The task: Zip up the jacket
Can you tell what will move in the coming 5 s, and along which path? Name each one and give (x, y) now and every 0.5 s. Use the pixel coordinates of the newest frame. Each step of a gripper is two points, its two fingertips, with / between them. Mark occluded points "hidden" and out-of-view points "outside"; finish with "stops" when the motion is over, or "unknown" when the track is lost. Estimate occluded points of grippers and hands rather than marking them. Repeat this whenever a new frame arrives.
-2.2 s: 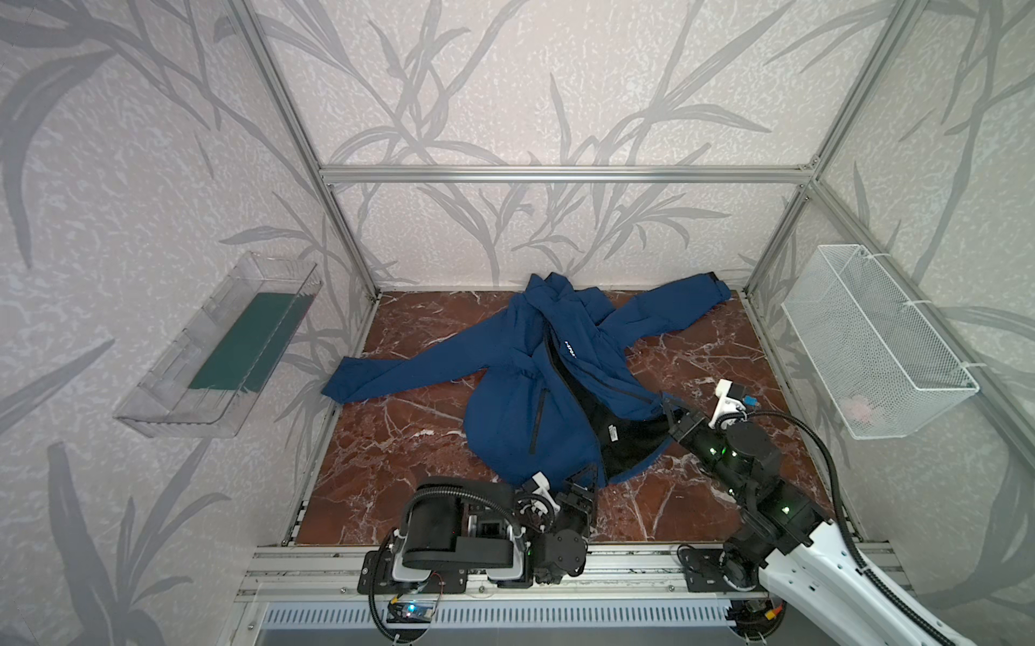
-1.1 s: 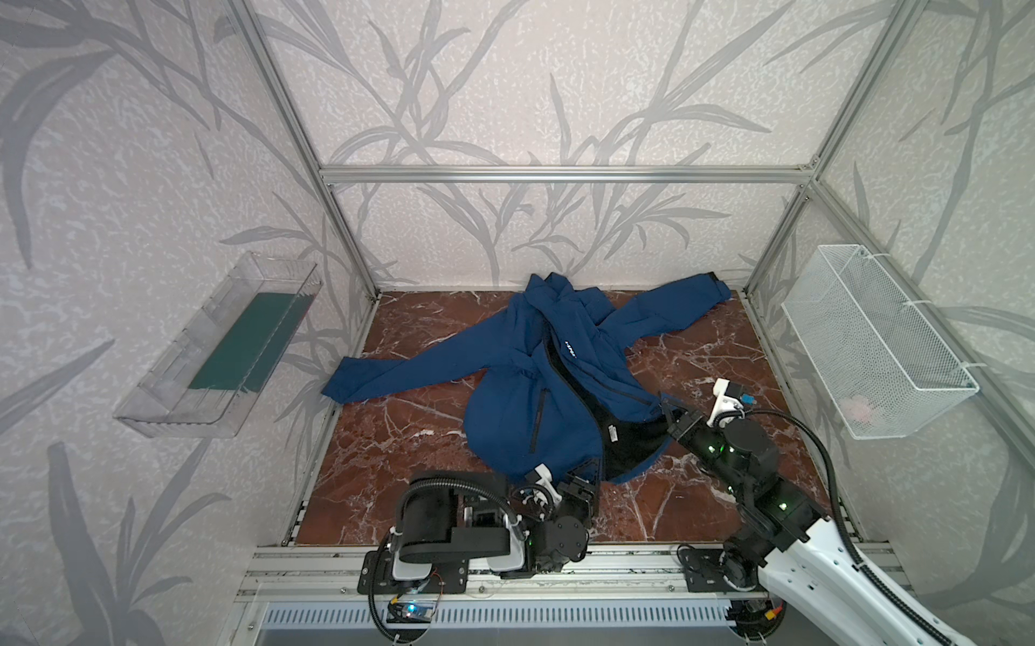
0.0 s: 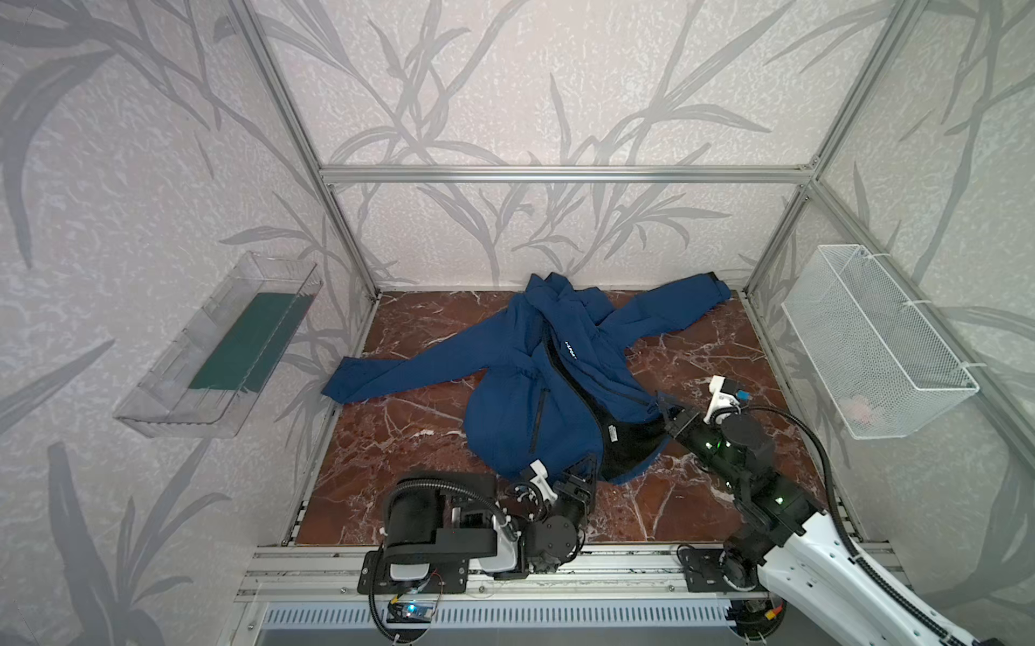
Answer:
blue jacket: (550, 373) (550, 373) (550, 373) (550, 372) (550, 372) (550, 371) (550, 371) (551, 372) (558, 373) (553, 370) (530, 347)
left gripper: (585, 457)/(598, 460) (582, 452)/(595, 455) (577, 455)/(590, 459) (575, 460)/(588, 463) (573, 465)/(586, 468) (576, 464)/(589, 468) (586, 462)/(596, 465) (592, 453)/(598, 456) (616, 416)/(621, 419) (562, 329)/(566, 333) (466, 224)/(469, 229)
right gripper: (657, 399)/(660, 396) (658, 399)/(661, 396) (658, 399)/(661, 396) (659, 396)/(662, 393) (660, 394)/(663, 390) (660, 392)/(664, 389) (663, 392)/(666, 389) (663, 391)/(666, 388) (660, 383)/(663, 380) (651, 334)/(654, 331) (629, 265)/(632, 261)

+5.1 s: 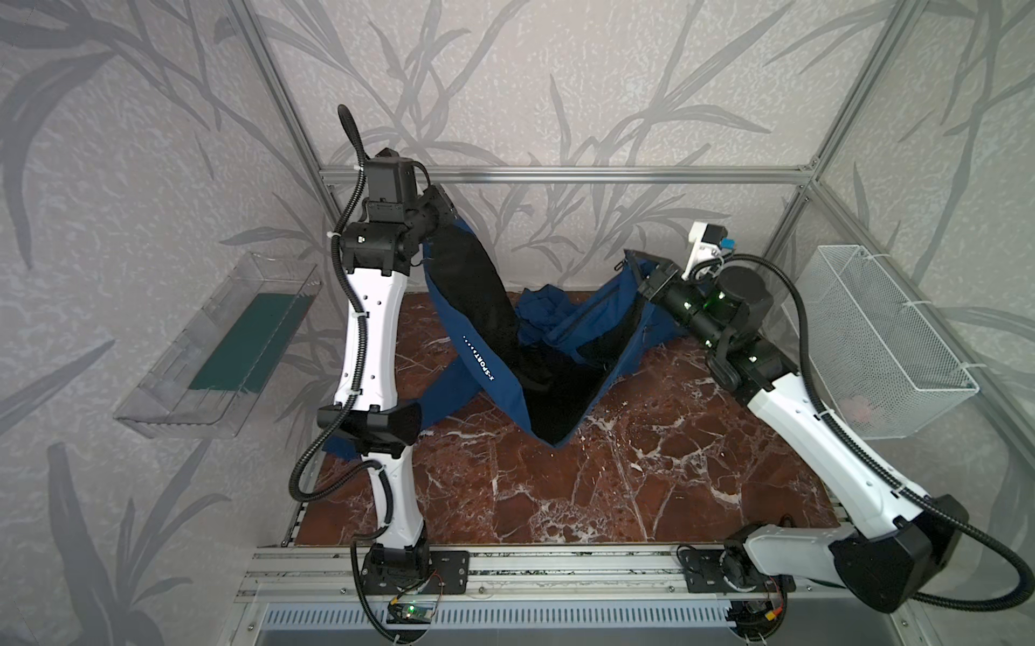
blue jacket: (527, 344) (538, 348) (549, 385) (550, 388) (550, 388) (550, 388) (549, 386) (550, 387) (560, 400) stops
left gripper: (453, 210)/(456, 215) (490, 284)/(493, 289) (543, 416)/(545, 421) (551, 438)/(553, 442) (551, 438)/(554, 442) (549, 435)/(553, 440) (561, 411)/(564, 415) (581, 347)/(585, 350) (584, 290)/(588, 291) (591, 271)/(596, 272) (598, 255)/(603, 256)
right gripper: (626, 255)/(629, 252) (646, 293)/(650, 289) (659, 407)/(662, 403) (656, 410)/(659, 405) (655, 408)/(658, 403) (655, 405)/(658, 400) (651, 390)/(655, 385) (641, 354)/(645, 350) (631, 310)/(636, 307) (632, 293)/(637, 290) (633, 278)/(638, 276)

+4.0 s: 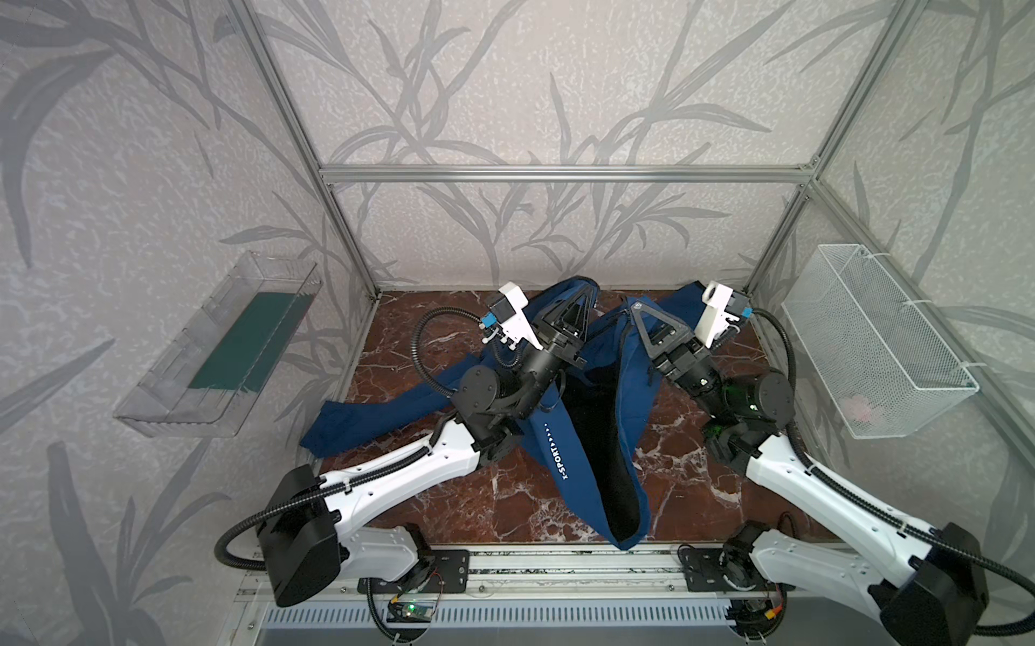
left gripper: (584, 286)/(589, 287) (591, 270)/(596, 271) (599, 254)/(604, 255) (608, 241)/(613, 243) (623, 242)/(627, 245) (622, 247)/(627, 250) (621, 250)/(626, 254) (621, 250)/(626, 253) (623, 250)/(628, 253) (638, 256)/(643, 259) (620, 254)/(625, 257)
right gripper: (631, 307)/(636, 304) (632, 292)/(637, 289) (633, 277)/(638, 275) (636, 264)/(641, 263) (646, 262)/(651, 260) (649, 263)/(654, 262) (650, 265)/(655, 263) (644, 265)/(648, 263) (642, 265)/(647, 264) (651, 273)/(655, 271) (664, 281)/(669, 279)

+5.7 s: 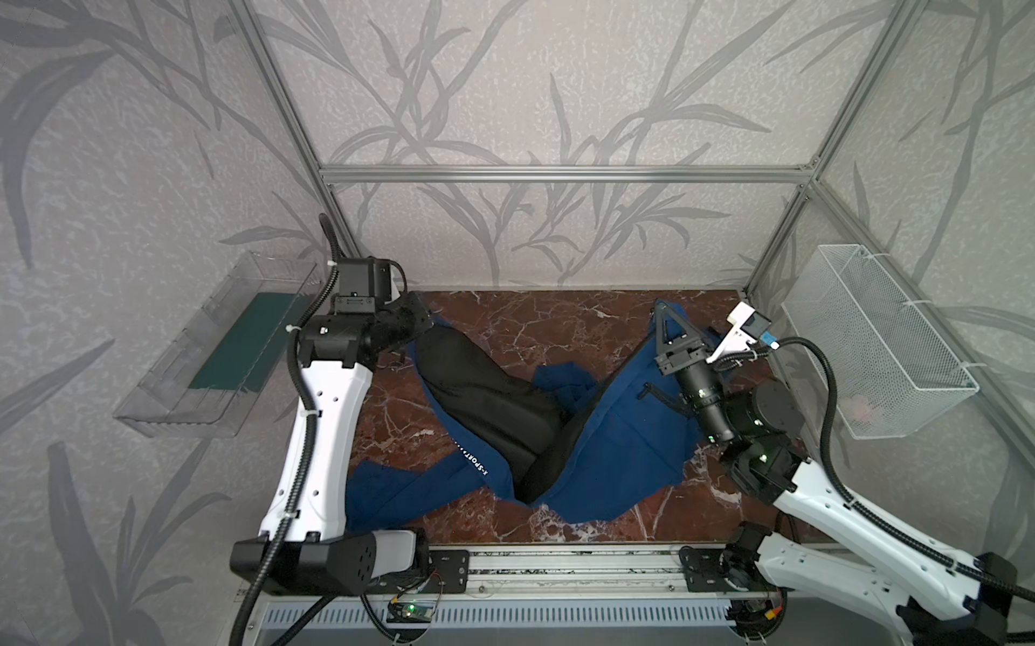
blue jacket: (550, 430) (556, 400) (548, 393) (540, 391) (532, 393) (520, 394) (514, 398) (530, 396) (557, 391) (584, 386) (598, 382)
left gripper: (432, 317)/(433, 321) (453, 287)/(454, 292) (485, 334)/(486, 340) (503, 389)/(503, 395) (506, 399)/(506, 405) (501, 411)/(502, 417) (488, 411)/(491, 417) (513, 368)/(516, 372) (553, 316)/(557, 319) (594, 265)/(598, 267) (616, 227)/(621, 229)
right gripper: (657, 307)/(661, 305) (658, 288)/(663, 285) (666, 341)/(670, 336) (667, 385)/(670, 381) (624, 370)/(627, 365) (549, 378)/(551, 373) (529, 407)/(531, 402) (564, 387)/(566, 383) (603, 337)/(606, 334) (642, 288)/(647, 286) (675, 247)/(680, 246)

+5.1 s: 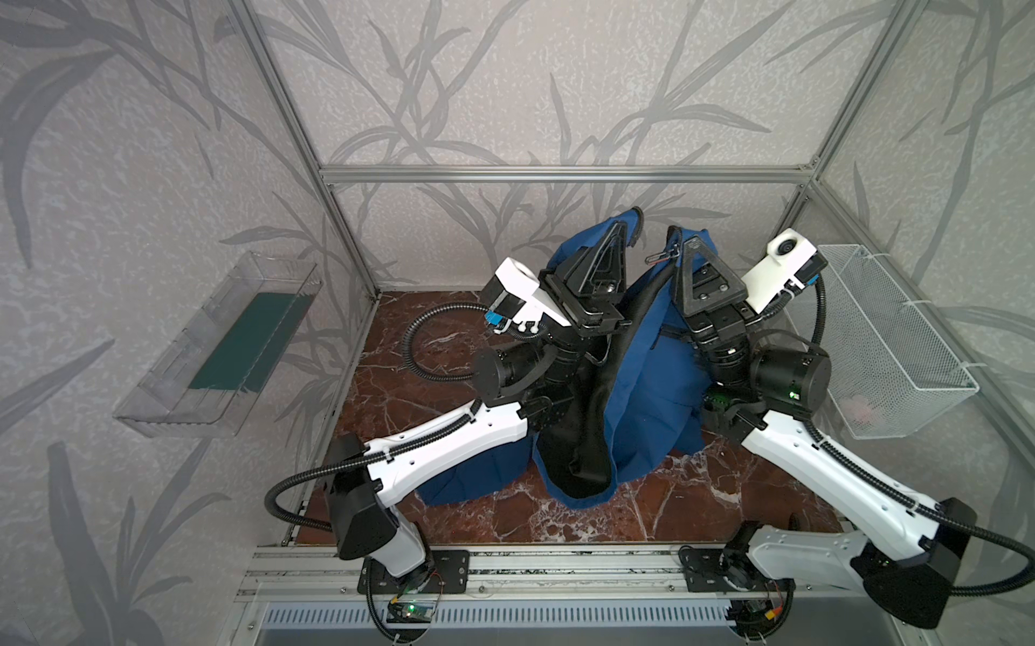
blue jacket: (598, 381) (608, 378) (611, 370) stops
left gripper: (618, 221)/(623, 223) (647, 224)/(652, 226) (650, 208)/(655, 210) (661, 206)/(666, 207) stops
right gripper: (681, 241)/(686, 239) (676, 236)/(681, 234) (699, 229)/(703, 228) (697, 229)/(702, 228) (694, 228)/(699, 226) (693, 227)/(698, 226) (697, 227)/(702, 225) (700, 226)/(705, 224) (695, 224)/(700, 223) stops

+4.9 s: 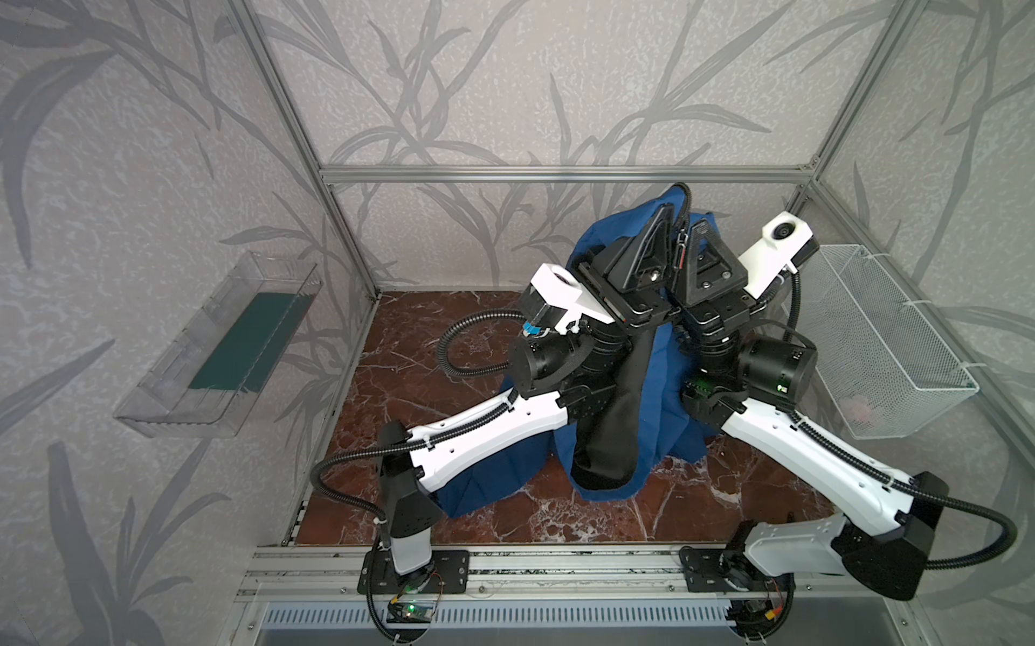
left gripper: (666, 203)/(671, 205) (666, 203)/(671, 205) (666, 204)/(671, 206) (666, 205)/(671, 207) (670, 205)/(675, 207) (674, 210)/(679, 212) (674, 213)/(679, 215) (674, 218)/(679, 220) (670, 224)/(674, 226) (663, 216)/(668, 218) (681, 205)/(686, 207)
right gripper: (691, 224)/(695, 223) (695, 223)/(700, 221) (694, 219)/(699, 218) (692, 216)/(697, 214) (695, 217)/(700, 216) (694, 223)/(699, 222) (694, 224)/(699, 223) (692, 229)/(697, 228) (707, 233)/(712, 231) (707, 231)/(712, 229) (718, 228)/(723, 226)

